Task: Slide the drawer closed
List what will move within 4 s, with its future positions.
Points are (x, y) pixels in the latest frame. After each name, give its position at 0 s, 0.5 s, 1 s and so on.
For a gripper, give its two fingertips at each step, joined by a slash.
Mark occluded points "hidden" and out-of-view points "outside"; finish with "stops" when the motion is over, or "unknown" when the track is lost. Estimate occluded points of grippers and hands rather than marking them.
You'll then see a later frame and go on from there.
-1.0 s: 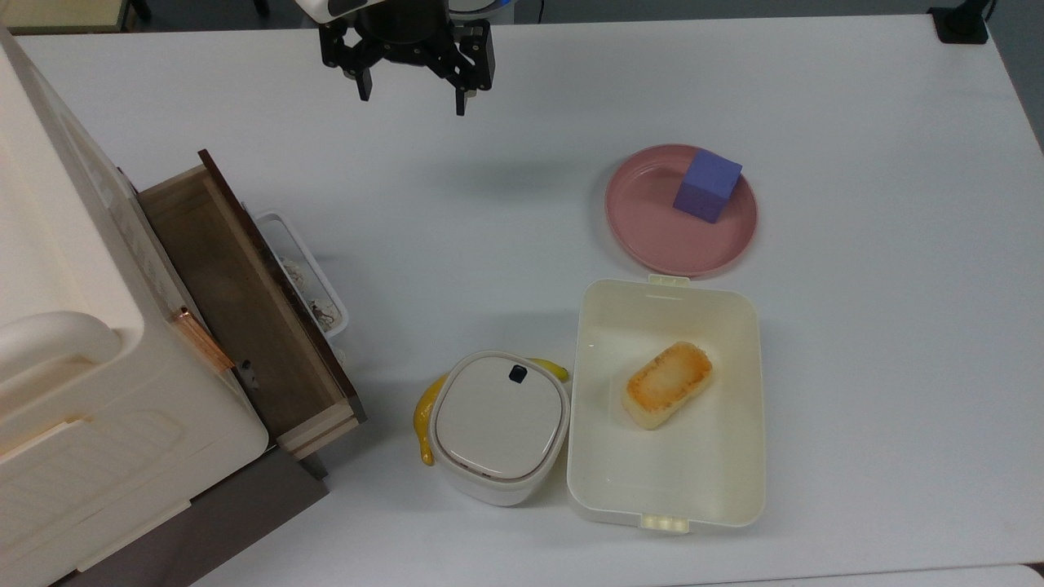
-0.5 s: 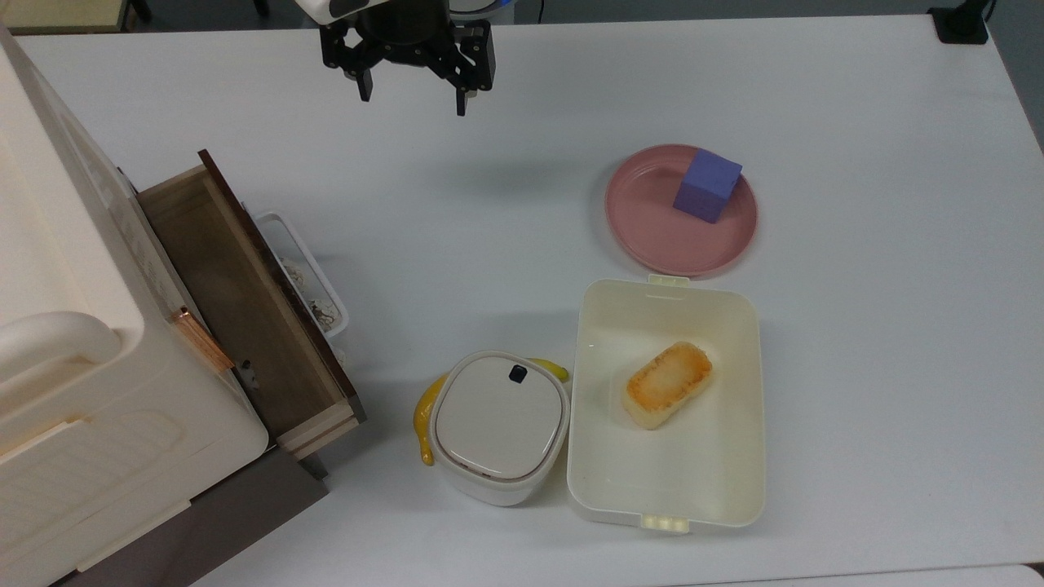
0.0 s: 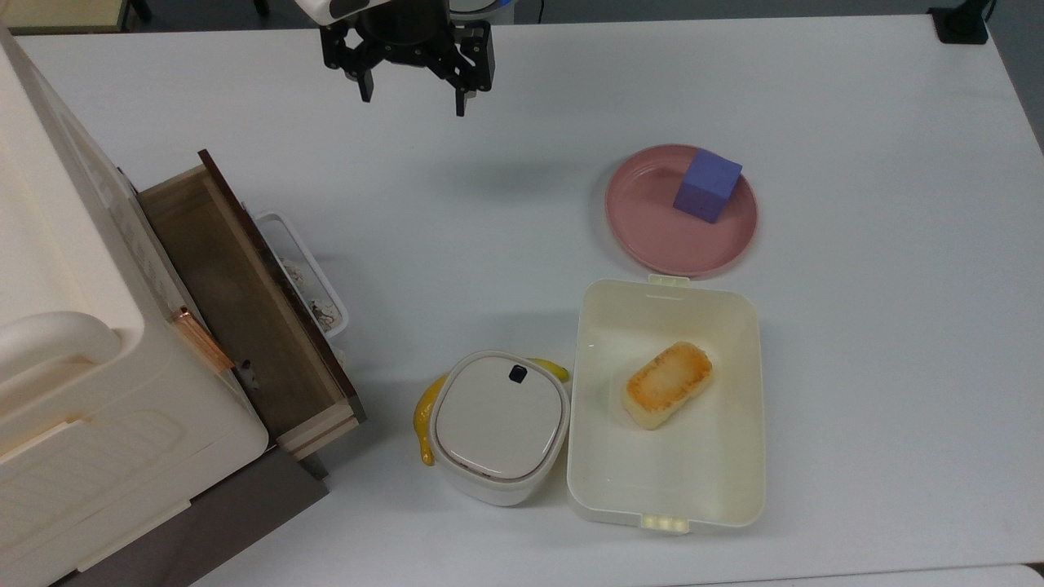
brown wooden drawer with white handle: (248, 310) (248, 310) (248, 310) (248, 310) (212, 333) (181, 351) stops
gripper: (374, 96)/(459, 107) (402, 108)/(435, 112) (409, 136)/(411, 137) (362, 225)/(363, 226) (275, 277)/(276, 278) (246, 291)/(249, 294) (346, 191)/(364, 198) (405, 103)/(478, 103) (397, 102)/(484, 97)

